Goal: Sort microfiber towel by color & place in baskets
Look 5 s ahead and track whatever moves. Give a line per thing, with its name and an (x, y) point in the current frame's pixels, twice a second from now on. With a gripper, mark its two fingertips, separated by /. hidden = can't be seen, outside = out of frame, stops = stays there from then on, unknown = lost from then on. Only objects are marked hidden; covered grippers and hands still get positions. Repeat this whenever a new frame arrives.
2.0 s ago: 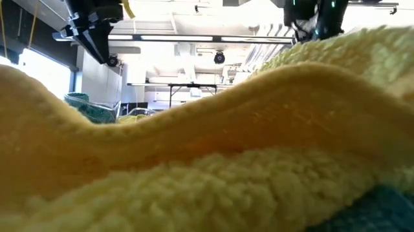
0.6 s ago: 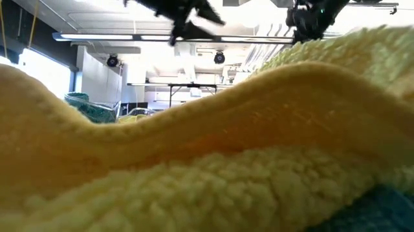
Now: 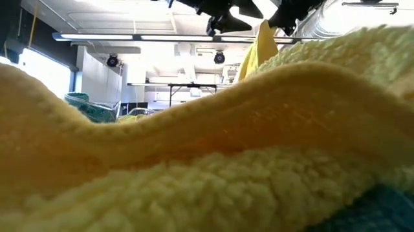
yellow microfiber towel: (260, 64) (254, 61) (236, 66) (201, 62) (146, 66) (120, 84) (121, 92) (120, 93) (124, 103) (126, 107) (131, 112)
robot's left gripper: (252, 27)/(263, 18) (259, 30)/(269, 20) (235, 63)/(245, 59) (204, 57)/(204, 56) (143, 53)/(143, 53) (121, 86)/(121, 86) (118, 91)/(120, 92) (101, 82)/(105, 85) (112, 80)/(118, 81) (123, 94)/(133, 92) (117, 124)/(128, 124)
robot's right gripper: (264, 28)/(264, 28) (260, 20)/(260, 20) (254, 13)/(254, 13) (252, 28)/(253, 30) (233, 64)/(237, 68) (222, 59)/(227, 65) (221, 57)/(225, 63) (222, 59)/(226, 64) (223, 60)/(227, 65) (224, 61)/(228, 66) (225, 62)/(229, 67)

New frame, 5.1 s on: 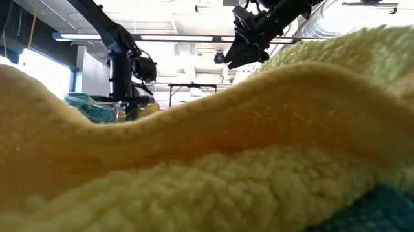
robot's left gripper: (116, 128)/(127, 129) (114, 135)/(126, 136) (120, 102)/(131, 101) (137, 72)/(149, 68) (141, 58)/(152, 51) (138, 53)/(145, 45) (135, 51)/(140, 42) (134, 50)/(139, 40) (138, 47)/(144, 37) (160, 25)/(163, 10) outside
robot's right gripper: (225, 62)/(229, 68) (226, 63)/(230, 68) (233, 70)/(237, 74) (272, 91)/(275, 92) (344, 88)/(349, 93) (409, 48)/outside outside outside outside outside outside

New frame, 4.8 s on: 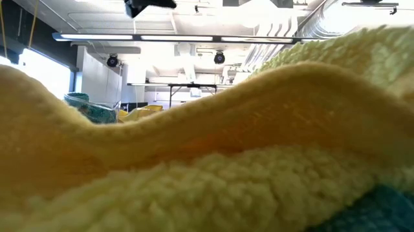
yellow microfiber towel: hidden (333, 37) (295, 39) (257, 40) (253, 40) (256, 40) (247, 41) (246, 42) (240, 43) (211, 45) (165, 61)
robot's left gripper: (176, 6)/outside outside outside (249, 25)/(257, 9) (237, 7)/(237, 7) outside outside (234, 7)/outside (237, 31)/(240, 19) (212, 22)/(212, 22) (165, 35)/(165, 35)
robot's right gripper: outside (281, 5)/(281, 5) outside outside outside outside outside outside outside outside (264, 47)/(269, 48)

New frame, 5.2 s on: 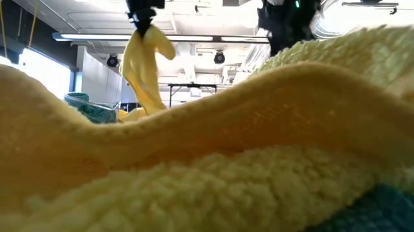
yellow microfiber towel: (145, 70) (139, 77) (135, 105) (140, 109) (141, 111) (141, 111) (142, 110) (142, 109) (141, 110) (139, 111) (138, 112)
robot's left gripper: (148, 44)/(148, 44) (144, 58)/(144, 58) (137, 105)/(137, 105) (135, 118)/(135, 118) (139, 134)/(139, 134) (136, 137)/(140, 137) (137, 129)/(145, 128) (138, 98)/(147, 95) (154, 99)/(161, 96) (141, 128)/(144, 128) (143, 125)/(146, 124)
robot's right gripper: (272, 74)/(277, 74) (270, 103)/(277, 104) (263, 99)/(270, 102) (264, 100)/(270, 102) (265, 100)/(272, 102) (265, 100)/(272, 102) (265, 100)/(272, 102) (264, 99)/(270, 102) (258, 96)/(265, 99) stops

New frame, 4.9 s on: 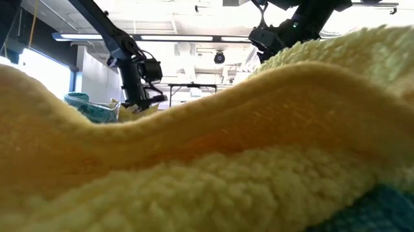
robot's left gripper: (142, 131)/(145, 130) (142, 97)/(144, 96) (123, 112)/(125, 112) (127, 139)/(130, 138) (132, 116)/(135, 116) (137, 80)/(139, 79) (190, 29)/(191, 27) (228, 36)/(229, 34) (236, 96)/(243, 93) (219, 142)/(222, 144) (201, 56)/(201, 55)
robot's right gripper: (258, 96)/(264, 99) (258, 96)/(264, 99) (257, 95)/(263, 98) (256, 95)/(263, 98) (256, 95)/(263, 98) (300, 101)/(305, 102) (333, 74)/(332, 76) (336, 72)/(335, 74) (349, 87)/(349, 87) (346, 87)/(346, 87) (342, 86)/(342, 86)

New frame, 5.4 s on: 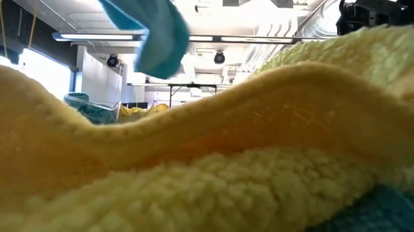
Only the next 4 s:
blue microfiber towel: (152, 27) (124, 18) (50, 50) (44, 83) (49, 94) (53, 99) (56, 100) stops
robot's left gripper: outside outside (18, 19)/(18, 19) outside (22, 93)/(22, 93) outside outside outside/(13, 78) (89, 66)/(95, 57)
robot's right gripper: (333, 81)/(333, 81) (311, 75)/(311, 75) (283, 80)/(283, 80) (276, 81)/(276, 81) (277, 81)/(277, 81) (280, 82)/(280, 82) (282, 81)/(282, 81) (280, 81)/(280, 81) (278, 82)/(278, 82)

